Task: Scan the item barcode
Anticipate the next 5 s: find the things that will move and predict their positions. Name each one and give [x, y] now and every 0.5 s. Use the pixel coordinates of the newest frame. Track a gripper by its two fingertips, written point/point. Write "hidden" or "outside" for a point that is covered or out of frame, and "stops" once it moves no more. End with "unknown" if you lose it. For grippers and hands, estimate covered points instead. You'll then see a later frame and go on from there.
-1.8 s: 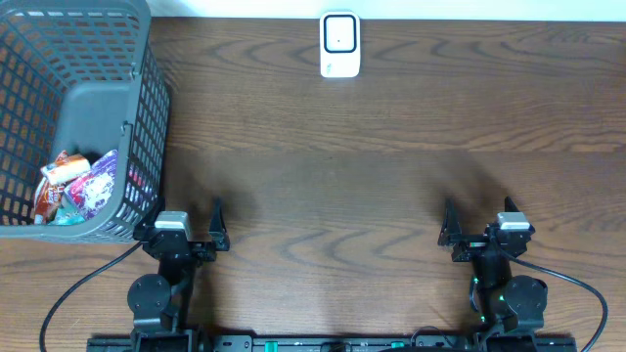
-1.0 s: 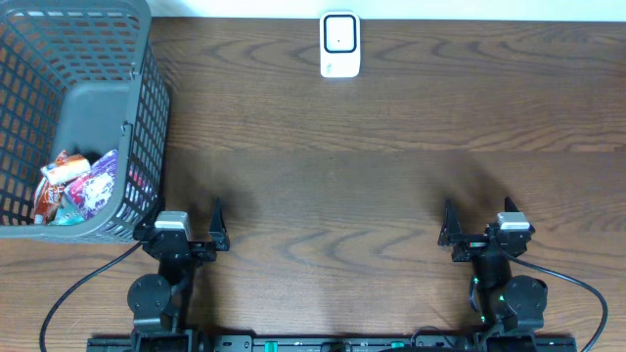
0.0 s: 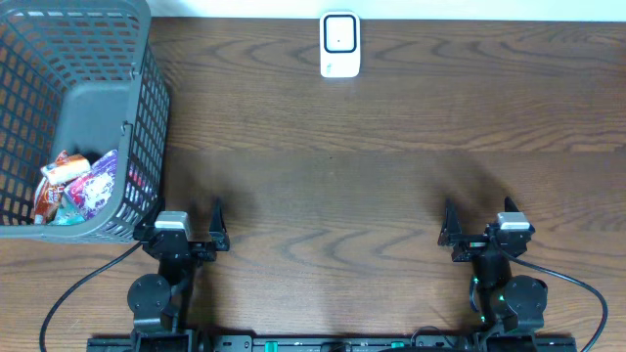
robot's left gripper: [165, 199]/[216, 200] [165, 199]/[216, 200] [165, 199]/[216, 200] [165, 199]/[216, 200] [165, 199]/[216, 200] [169, 198]/[220, 201] [231, 198]/[270, 235] [212, 196]/[259, 254] [193, 76]/[247, 154] outside [44, 20]/outside

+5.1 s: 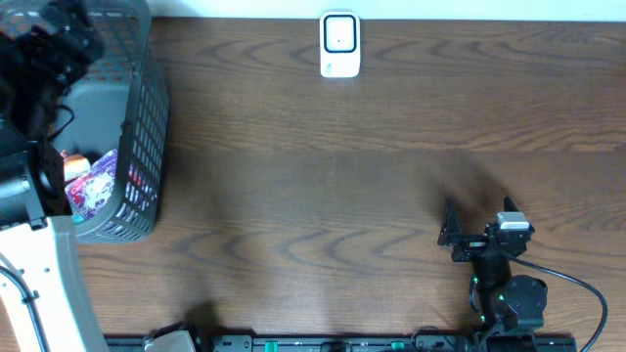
small orange and white pack: [66, 169] [66, 169] [66, 169] hidden hidden hidden hidden [90, 137] stops
robot's left gripper: [27, 44]/[74, 5] outside/[40, 38] [11, 143]/[61, 110] [62, 183]/[102, 149] [91, 219]/[127, 184] [112, 209]/[122, 198] [101, 161]/[103, 160] [46, 161]/[73, 120] [64, 188]/[99, 147] [58, 192]/[95, 152] [72, 202]/[108, 166]

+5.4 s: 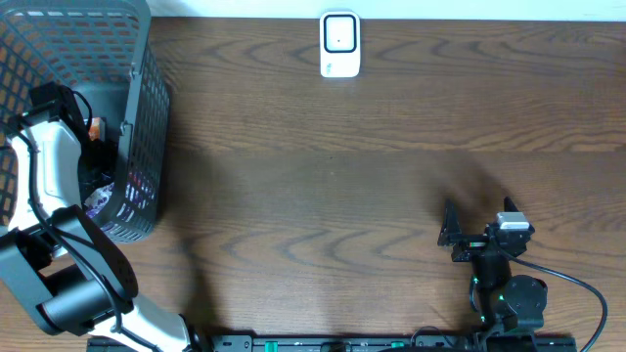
purple snack pouch: [103, 189] [103, 189] [102, 188] [100, 186] [101, 187] [105, 190] [97, 183] [60, 113] [132, 59] [286, 85] [344, 142]
robot's left gripper: [88, 207]/[123, 172] [104, 198]/[118, 185] [95, 172]/[96, 171] [19, 144]/[47, 103] [85, 189]/[117, 151] [101, 208]/[131, 181] [111, 195]/[113, 193] [42, 113]/[45, 109] [71, 28]/[74, 25] [300, 86]/[304, 86] [327, 139]/[354, 142]

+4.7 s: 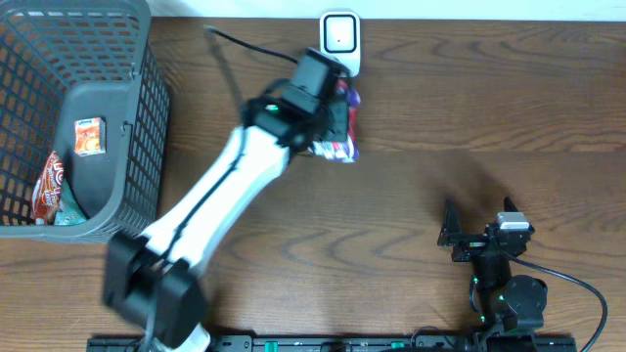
purple snack pouch: [333, 122] [354, 159] stops
red-brown candy bar: [48, 188] [48, 188] hidden hidden hidden hidden hidden hidden [76, 54] [128, 125] [114, 130]
teal wrapped packet: [66, 205] [66, 205] hidden [66, 205] hidden [69, 206] [74, 206] [81, 202] [93, 182] stops
robot's left gripper: [332, 120]/[336, 120] [312, 123]/[349, 125] [63, 64]/[108, 35] [17, 148]/[58, 121] [34, 170]/[74, 160] [43, 188]/[76, 180] [37, 191]/[52, 187] [46, 179]/[47, 179] [61, 61]/[63, 61] [43, 44]/[48, 43] [32, 104]/[82, 83]

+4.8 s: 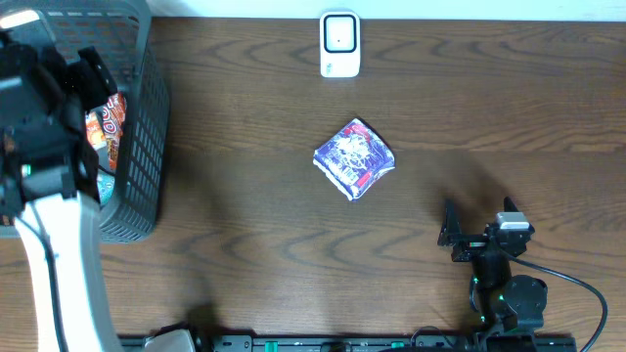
red-brown candy bar: [114, 130] [114, 130] [114, 127] [113, 124] [85, 91] [60, 48] [186, 89] [276, 148] [296, 183] [293, 184] [291, 185]
robot's left gripper: [32, 73]/[86, 54] [35, 136]/[78, 113] [95, 128]/[134, 115] [120, 131]/[128, 129] [111, 120]/[113, 119] [40, 30]/[42, 29] [223, 87]/[224, 87] [296, 150]/[298, 149] [292, 165]/[321, 163] [232, 75]/[285, 68] [45, 69]/[96, 33]

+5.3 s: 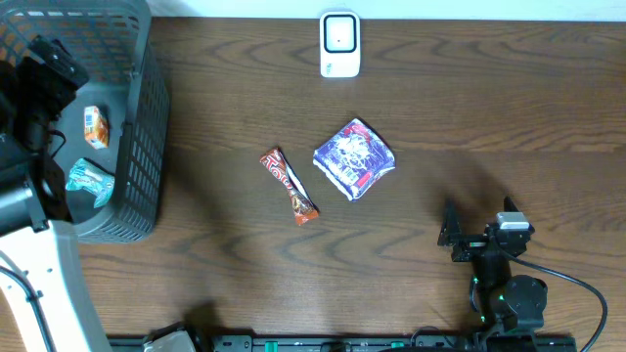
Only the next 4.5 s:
small orange and white pack: [96, 127] [96, 127] [96, 127] [96, 127] [98, 127] hidden [102, 41] [190, 68] [305, 114] [327, 148]
robot's left gripper: [8, 84]/[56, 42] [9, 98]/[69, 73] [40, 119]/[93, 100] [68, 113]/[113, 99] [94, 124]/[118, 117] [75, 90]/[79, 88] [26, 28]/[30, 24] [219, 59]/[224, 58] [317, 111]/[321, 111] [340, 148]/[344, 149]

